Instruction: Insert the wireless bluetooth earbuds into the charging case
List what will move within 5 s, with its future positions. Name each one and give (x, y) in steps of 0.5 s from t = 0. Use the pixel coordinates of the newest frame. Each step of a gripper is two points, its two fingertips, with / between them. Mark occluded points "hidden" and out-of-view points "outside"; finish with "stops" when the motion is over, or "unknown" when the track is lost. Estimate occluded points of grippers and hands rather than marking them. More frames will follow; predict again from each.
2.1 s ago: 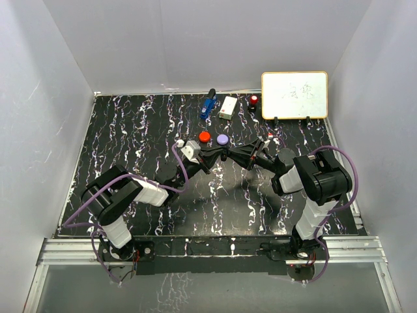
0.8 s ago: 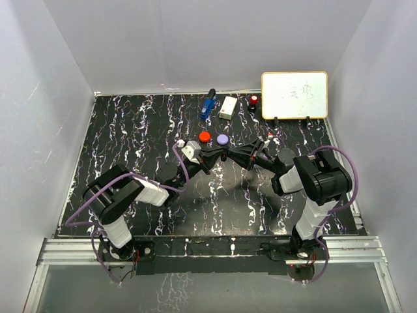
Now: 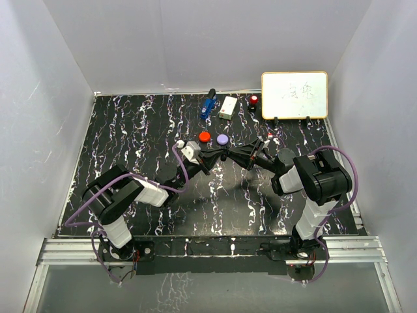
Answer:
robot's left gripper: (224, 151)/(224, 151) (223, 152)/(223, 152) (223, 153)/(223, 153) (218, 150)/(223, 154) (198, 142)/(206, 147) (193, 153)/(203, 155) (190, 164)/(201, 165) (189, 168)/(200, 168) (189, 173)/(200, 173) (193, 171)/(203, 171) (195, 173)/(205, 172)

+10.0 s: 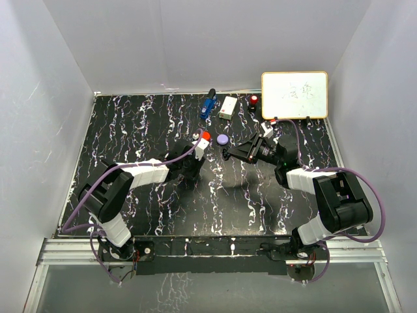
black earbud: (195, 181) (195, 181) (195, 180) (201, 164) (209, 146) (213, 142) (217, 142) (219, 143) stops
robot's left gripper: (195, 170)/(199, 173) (196, 171)/(198, 173) (196, 171)/(198, 172) (199, 152)/(201, 153) (207, 140)/(209, 141) (212, 137)/(214, 139) (216, 141)/(218, 143) (219, 140)/(220, 142) (222, 142)/(224, 144) stops

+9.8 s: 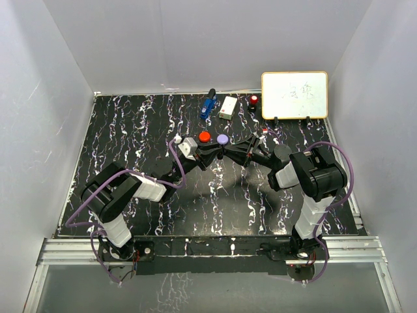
black charging case: (220, 153) (221, 153) (221, 153) (221, 153) (221, 153) (221, 153) (221, 153) (225, 150) (230, 146) (238, 140) (244, 139)
black earbud: (221, 148) (221, 148) (222, 148) (222, 148) (222, 148) (221, 149) (221, 149) (222, 157) (223, 166) stops
robot's left gripper: (221, 146)/(222, 148) (221, 146)/(223, 148) (221, 146)/(223, 148) (221, 146)/(222, 148) (220, 146)/(223, 149) (220, 144)/(223, 149) (219, 143)/(224, 149) (217, 141)/(222, 148) (202, 139)/(209, 144) (211, 156)/(220, 160) (212, 167)/(221, 170)
robot's right gripper: (225, 149)/(224, 151) (225, 149)/(224, 151) (225, 149)/(224, 151) (225, 149)/(224, 151) (225, 149)/(224, 151) (225, 149)/(224, 151) (225, 149)/(224, 151) (225, 149)/(224, 151) (235, 144)/(234, 146) (243, 134)/(243, 135) (246, 136)/(247, 137)

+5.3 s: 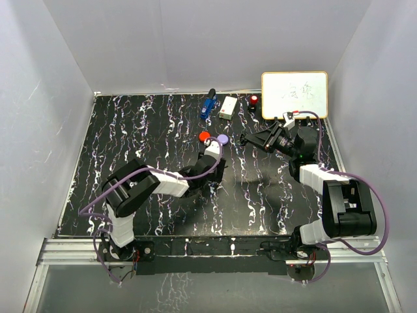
black charging case: (244, 139) (244, 140) (244, 141) (246, 141) (248, 140) (250, 140) (252, 139) (255, 138) (256, 139) stops
robot's left gripper: (212, 165)/(222, 169) (211, 163)/(221, 166) (211, 160)/(222, 164) (211, 158)/(223, 162) (204, 155)/(215, 158) (207, 157)/(218, 158) (216, 159)/(228, 160) (218, 159)/(229, 160) (219, 159)/(230, 161) (222, 160)/(229, 162) (223, 161)/(228, 162)
robot's right gripper: (246, 137)/(247, 138) (247, 137)/(247, 138) (247, 138)/(247, 139) (250, 138)/(250, 139) (252, 138)/(253, 139) (253, 138)/(253, 139) (256, 136)/(256, 137) (259, 136)/(259, 137) stops

